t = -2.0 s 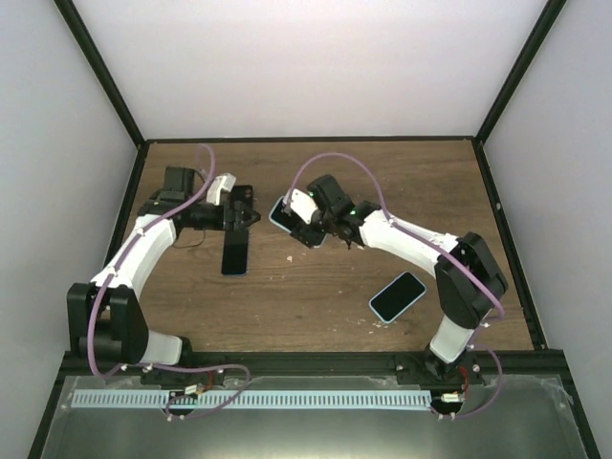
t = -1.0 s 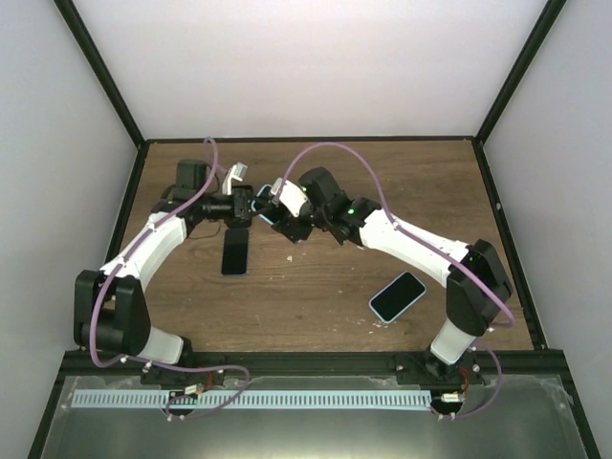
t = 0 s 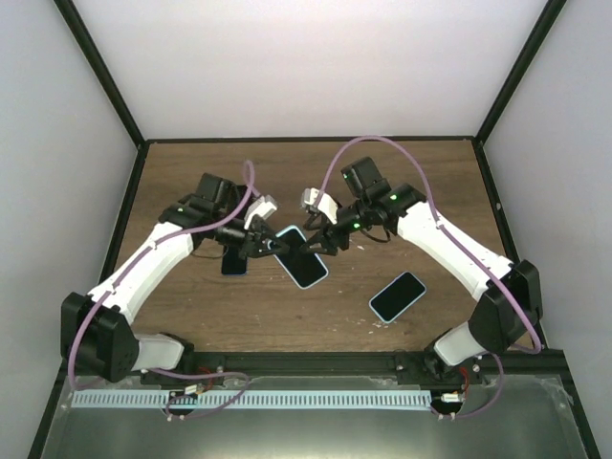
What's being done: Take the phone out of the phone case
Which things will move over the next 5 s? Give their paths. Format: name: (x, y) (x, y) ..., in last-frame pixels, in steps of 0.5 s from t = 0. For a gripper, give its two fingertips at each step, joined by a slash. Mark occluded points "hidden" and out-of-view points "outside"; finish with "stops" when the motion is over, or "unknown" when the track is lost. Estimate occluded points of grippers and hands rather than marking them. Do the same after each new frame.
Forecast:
dark teal phone: (300, 257) (299, 253) (297, 244) (295, 228) (303, 220) (312, 211) (311, 211) (311, 211) (309, 216) (308, 219) (307, 213)
light blue phone case: (300, 257) (299, 253) (297, 244) (295, 228) (303, 220) (312, 211) (311, 211) (311, 211) (309, 216) (308, 219) (307, 213)
robot's left gripper: (288, 248)/(289, 249) (295, 259)/(295, 261) (295, 258)/(295, 261) (262, 211)/(274, 229) (259, 212)/(267, 230) (274, 229)/(279, 244) (282, 234)/(286, 247) (284, 236)/(288, 247) (284, 235)/(289, 245) (277, 228)/(285, 235) (281, 234)/(284, 243)
robot's right gripper: (303, 248)/(306, 228) (304, 257)/(304, 247) (300, 257)/(300, 253) (299, 212)/(299, 209) (320, 184)/(320, 182) (322, 191)/(321, 190) (322, 190)/(321, 189) (320, 192)/(319, 190) (320, 192)/(319, 191) (318, 201)/(317, 199) (317, 192)/(316, 191)

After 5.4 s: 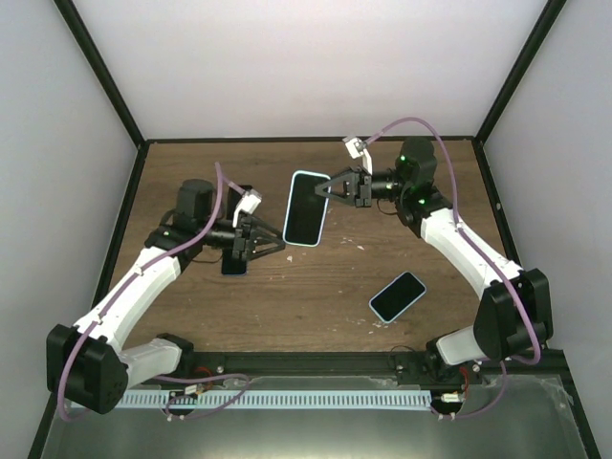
robot's left gripper: (284, 238)/(285, 246) (283, 235)/(287, 242) (281, 230)/(284, 236) (275, 223)/(280, 228) (273, 224)/(279, 231) (271, 226)/(275, 238) (275, 224)/(280, 233) (284, 221)/(288, 229) (286, 231)/(288, 241) (284, 229)/(288, 236) (286, 220)/(288, 225)
robot's right gripper: (317, 189)/(316, 188) (318, 192)/(317, 191) (319, 190)/(318, 188) (320, 195)/(319, 193) (322, 190)/(321, 189) (320, 175)/(319, 174) (320, 178)/(319, 177) (322, 185)/(321, 184) (323, 184)/(322, 183) (321, 183)/(320, 182) (314, 184)/(313, 183)

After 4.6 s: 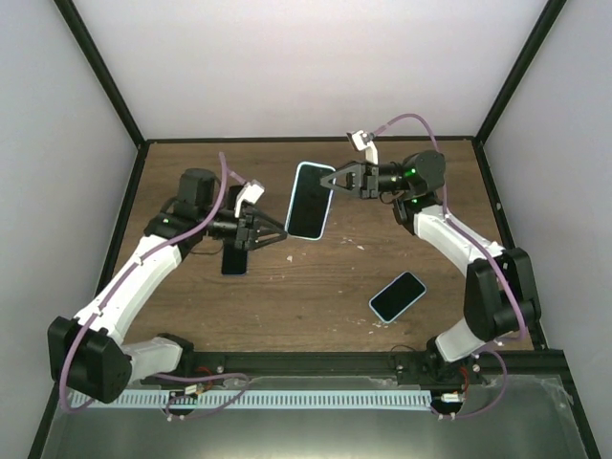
dark teal phone: (310, 201) (306, 206) (302, 211) (299, 211) (292, 192) (280, 181) (271, 188) (266, 191) (264, 189) (262, 188) (259, 189)
light blue phone case: (310, 201) (305, 205) (301, 210) (299, 211) (292, 192) (280, 184) (271, 192) (267, 195) (264, 194) (261, 195) (257, 196)
robot's left gripper: (284, 228)/(287, 235) (286, 219)/(288, 224) (290, 223)/(292, 226) (295, 221)/(296, 222) (288, 202)/(288, 202) (276, 191)/(277, 190) (269, 199)/(269, 198) (265, 200)/(266, 199) (265, 197)/(265, 196) (264, 196)/(264, 195) (260, 199)/(260, 198)
robot's right gripper: (320, 183)/(319, 182) (312, 186)/(311, 185) (309, 195)/(308, 193) (307, 197)/(307, 196) (305, 184)/(305, 182) (306, 164)/(315, 154) (267, 193)/(278, 174) (261, 211)/(270, 191) (264, 203)/(272, 187) (265, 199)/(267, 194) (265, 196)/(266, 194)

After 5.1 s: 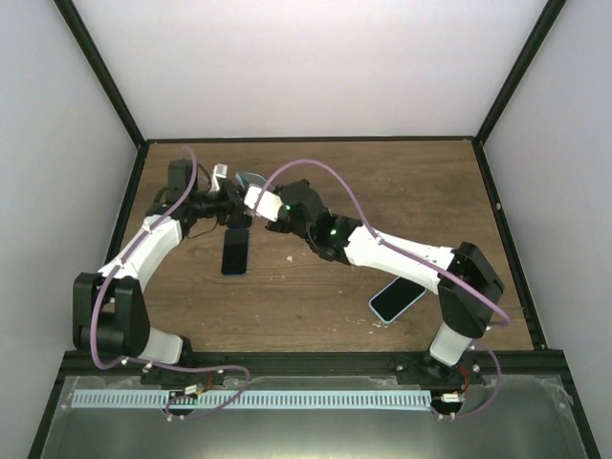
dark teal phone: (258, 189) (276, 147) (304, 154) (311, 162) (312, 163) (311, 163) (310, 164) (310, 163) (296, 151) (276, 165) (271, 164)
light blue phone case: (256, 196) (250, 202) (271, 199) (281, 203) (280, 205) (278, 204) (274, 204) stops
robot's left gripper: (258, 200)/(259, 199) (247, 211)/(248, 210) (265, 206)/(266, 205) (276, 210)/(277, 209) (273, 212)/(274, 211) (271, 211)/(272, 211) (259, 210)/(266, 209) (240, 194)/(269, 190) (226, 166)/(244, 151) (249, 173)/(255, 158) (265, 170)/(267, 165)
robot's right gripper: (264, 193)/(265, 190) (281, 149)/(283, 146) (316, 157)/(317, 155) (321, 164)/(323, 162) (320, 164)/(322, 163) (320, 165)/(321, 163) (318, 167)/(320, 165) (317, 163)/(319, 162) (301, 154)/(302, 152) (273, 183)/(274, 181) (268, 186)/(269, 185)

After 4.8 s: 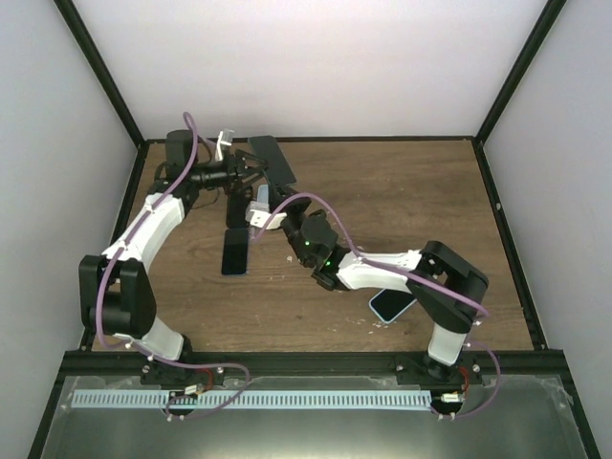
dark teal phone: (273, 162) (269, 168) (257, 194) (266, 247) (267, 253) stops
robot's left gripper: (265, 172)/(268, 163) (265, 171)/(265, 170) (256, 195)/(257, 195) (262, 247)/(263, 246) (264, 253)/(265, 253) (262, 251)/(267, 248) (255, 249)/(267, 243) (243, 240)/(267, 233) (237, 229)/(263, 227) stops
robot's right gripper: (271, 181)/(272, 180) (266, 193)/(269, 187) (267, 238)/(271, 203) (293, 257)/(301, 220) (302, 253)/(312, 218) (302, 253)/(313, 218) (306, 253)/(317, 218) (336, 258)/(346, 224) (385, 298)/(392, 264) (407, 309)/(408, 274) (399, 303)/(397, 268)

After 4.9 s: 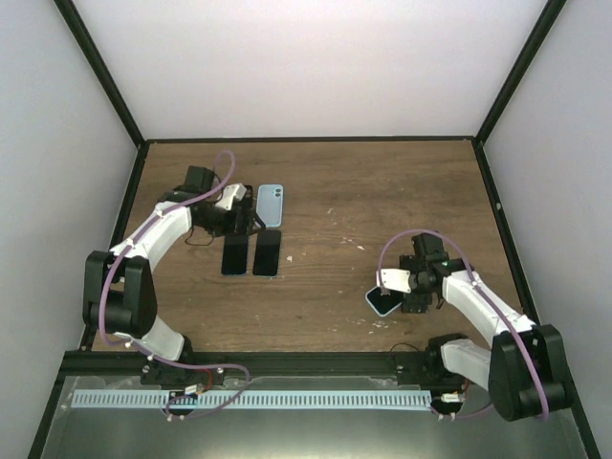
black phone with light blue case: (394, 293) (384, 283) (383, 283) (350, 272) (316, 261) (304, 255) (283, 219) (275, 174) (280, 158) (290, 163) (292, 169)
robot's left gripper: (240, 229)/(265, 228) (241, 230)/(265, 228) (234, 226)/(256, 221) (259, 234)/(273, 232) (286, 257)/(294, 258) (293, 260)/(294, 260) (272, 231)/(272, 231) (264, 190)/(264, 190) (268, 175)/(268, 175) (279, 183)/(279, 183) (280, 190)/(281, 191)
robot's right gripper: (402, 305)/(401, 269) (385, 296)/(380, 263) (381, 294)/(377, 270) (343, 278)/(333, 252) (316, 272)/(304, 247) (311, 266)/(299, 240) (308, 247)/(301, 209) (301, 187)/(316, 149) (307, 168)/(308, 157) (304, 162)/(302, 158) (304, 159)/(303, 158)

